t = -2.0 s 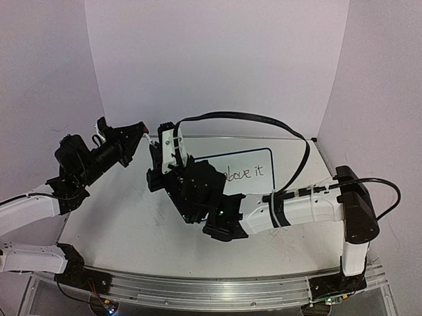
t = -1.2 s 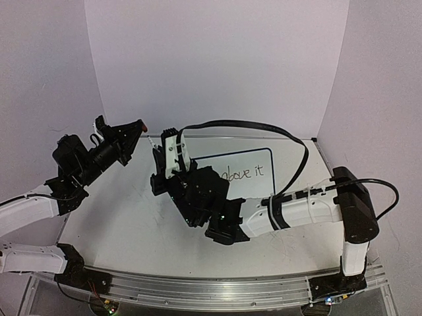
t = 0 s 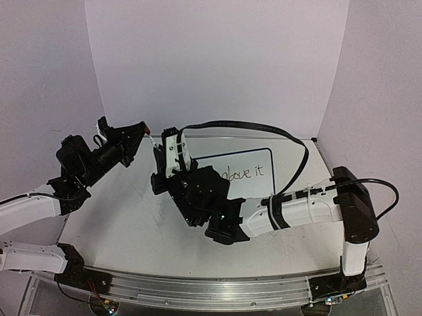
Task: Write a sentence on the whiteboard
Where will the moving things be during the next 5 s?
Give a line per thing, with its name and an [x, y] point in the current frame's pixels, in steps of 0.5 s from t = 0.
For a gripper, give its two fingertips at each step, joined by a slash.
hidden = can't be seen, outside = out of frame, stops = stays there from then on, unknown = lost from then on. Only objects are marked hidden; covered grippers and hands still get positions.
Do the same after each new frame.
white marker pen: [159, 151] [159, 150] [160, 149] [160, 149] [160, 149] [160, 149] [159, 146] [159, 145] [157, 141] [150, 131] [153, 137]
red marker cap: [146, 130] [147, 130] [147, 130] [147, 129] [148, 128] [148, 128] [148, 128] [148, 128] [149, 127] [143, 119] [146, 126]
left gripper: [143, 123]/[145, 127] [143, 123]/[145, 127] [143, 123]/[145, 127] [143, 122]/[145, 126] [144, 121]/[146, 125] [144, 121]/[146, 125] [145, 122]/[147, 126] [145, 122]/[147, 126] [146, 121]/[148, 125] [139, 113]/[141, 117] [142, 123]/[142, 130]
right gripper: [154, 148]/[160, 145] [155, 147]/[161, 144] [156, 146]/[162, 144] [155, 146]/[161, 143] [155, 146]/[161, 143] [155, 146]/[161, 143] [155, 143]/[160, 140] [154, 143]/[160, 140] [152, 138]/[158, 135] [145, 129]/[150, 125] [149, 135]/[154, 132]

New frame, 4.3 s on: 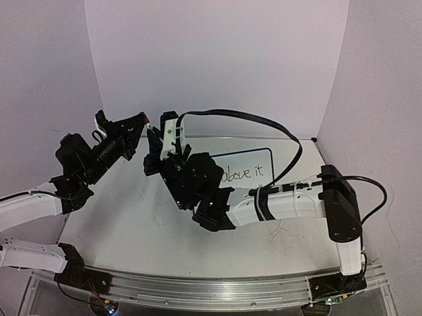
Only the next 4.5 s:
white marker pen: [153, 133] [144, 128] [166, 150] [223, 162] [283, 173] [297, 184] [291, 193] [288, 202] [287, 207] [287, 207]
red marker cap: [146, 120] [138, 117] [158, 139] [214, 153] [274, 167] [287, 179] [280, 188] [278, 194] stops
left gripper: [142, 114]/[144, 118] [134, 112]/[136, 116] [152, 140]/[151, 152] [155, 141]/[155, 150] [156, 140]/[158, 145] [156, 141]/[158, 144] [155, 142]/[157, 145] [154, 141]/[157, 144] [151, 120]/[154, 124] [148, 99]/[152, 103]
right gripper: [148, 130]/[154, 127] [141, 126]/[146, 123] [162, 147]/[166, 144] [218, 160]/[221, 157] [278, 171]/[280, 168] [291, 182]/[293, 179] [287, 191]/[289, 188] [287, 193]/[291, 195] [305, 164]/[311, 177] [324, 134]/[330, 156]

